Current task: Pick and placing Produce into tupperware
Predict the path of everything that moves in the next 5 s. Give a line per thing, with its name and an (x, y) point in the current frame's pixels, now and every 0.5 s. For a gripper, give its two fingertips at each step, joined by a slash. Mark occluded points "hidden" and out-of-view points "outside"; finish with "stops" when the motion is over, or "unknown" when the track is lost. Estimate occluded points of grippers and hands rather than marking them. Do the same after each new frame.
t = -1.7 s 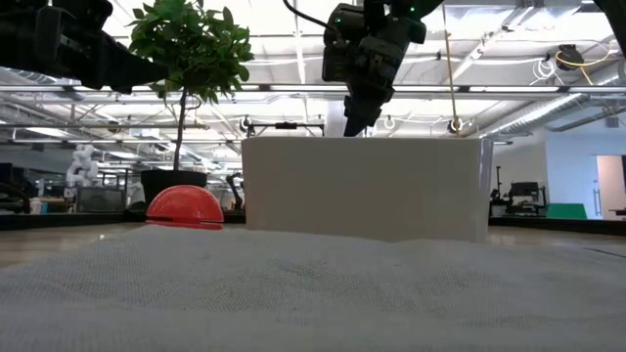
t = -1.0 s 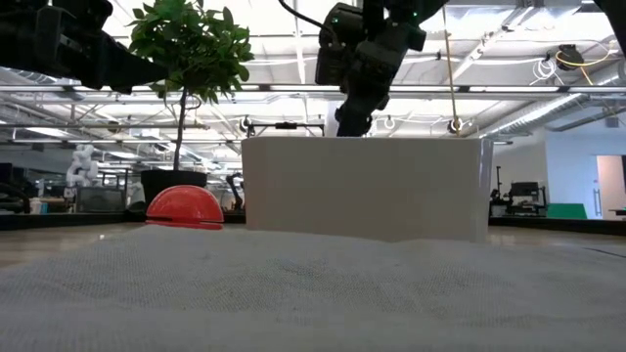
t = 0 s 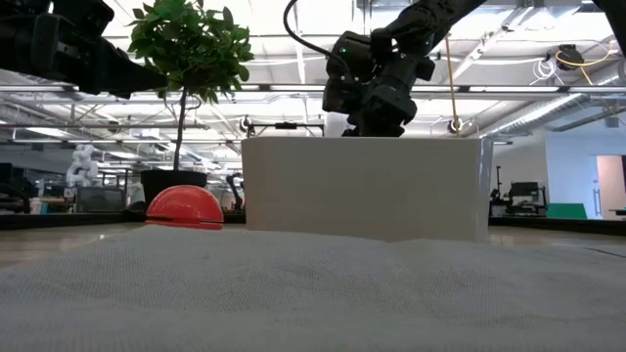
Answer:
yellow toy pineapple: hidden hidden hidden hidden hidden hidden hidden (342, 111) (351, 89) (361, 94) (372, 119)
robot's right gripper: (353, 169)/(341, 179) (357, 194)/(345, 201) (353, 200)/(343, 206) (350, 202)/(339, 207) (352, 216)/(341, 219) (348, 205)/(341, 208) (341, 158)/(334, 164) (332, 104)/(327, 113) (341, 75)/(335, 86) (354, 89)/(344, 102) (361, 114)/(349, 127)

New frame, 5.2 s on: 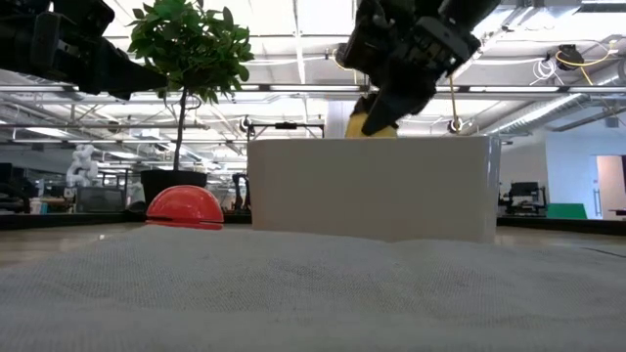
yellow toy pineapple: (377, 134) (386, 150) (390, 156) hidden hidden hidden hidden hidden hidden hidden hidden
robot's right gripper: (363, 132)/(352, 145) (375, 149)/(360, 159) (383, 157)/(364, 165) (387, 198)/(366, 201) (391, 216)/(369, 217) (393, 215)/(364, 217) (386, 198)/(354, 203) (373, 161)/(349, 163) (355, 146)/(353, 146) (351, 70)/(351, 70) outside

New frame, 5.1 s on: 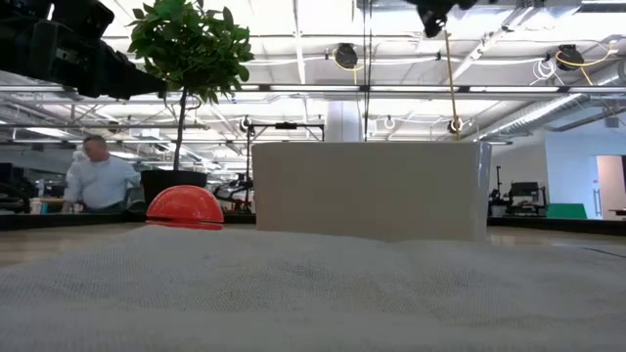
robot's left gripper: (168, 87)/(167, 87) (168, 87)/(167, 86) (168, 87)/(167, 86) (168, 87)/(167, 86) (168, 87)/(168, 87) (168, 88)/(168, 87) (169, 83)/(169, 82) (188, 46)/(188, 45) outside outside outside
robot's right gripper: outside (439, 21)/(439, 21) (458, 30)/(458, 30) (469, 59)/(469, 59) (472, 67)/(472, 67) (472, 76)/(472, 76) stops

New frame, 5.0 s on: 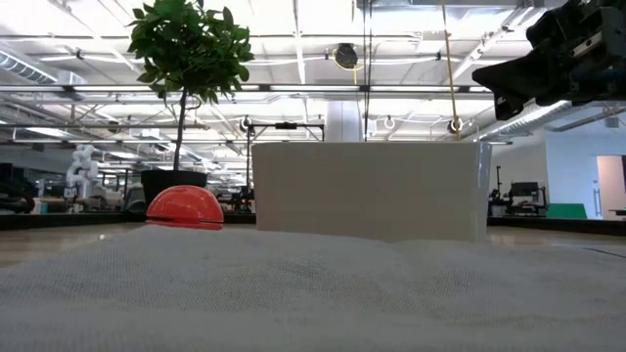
robot's left gripper: outside outside (211, 2)/outside (167, 32)/(166, 29) (180, 42)/(179, 40) (202, 21)/(201, 18) (199, 23)/(194, 9) (201, 37)/outside (209, 94)/(176, 49) (212, 140)/(170, 119) (213, 175)/(170, 168)

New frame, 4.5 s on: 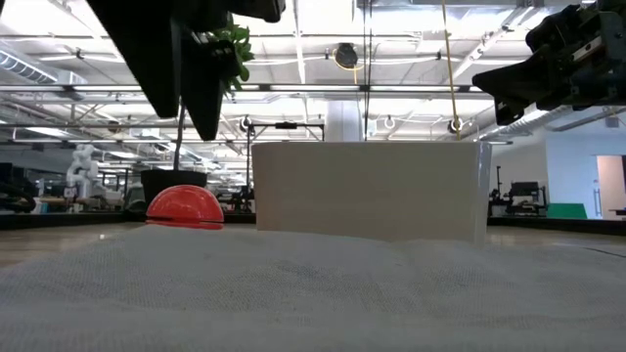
red toy tomato: (185, 209) (185, 209) (185, 209) (186, 208) (187, 206) (194, 190) (221, 119) (257, 50) (275, 37) (306, 43) (362, 56)
robot's left gripper: (212, 140)/(170, 119) (213, 175)/(170, 168) (209, 215)/(165, 221) (211, 233)/(169, 245) (211, 235)/(176, 246) (208, 221)/(172, 228) (233, 146)/(208, 140) (268, 75)/(247, 60) (282, 61)/(264, 47) (319, 58)/(312, 44) (375, 84)/(372, 74)

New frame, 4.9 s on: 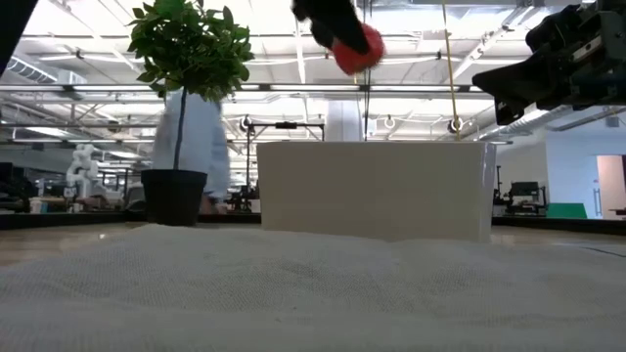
red toy tomato: (358, 49) (379, 86) (399, 123) (420, 160) hidden hidden hidden hidden hidden hidden hidden
robot's left gripper: (367, 64)/(365, 52) (415, 135)/(411, 129) (423, 177)/(421, 178) (439, 173)/(436, 168) (440, 200)/(437, 198) (443, 198)/(440, 194) (441, 191)/(437, 186) (380, 93)/(375, 93) outside outside outside

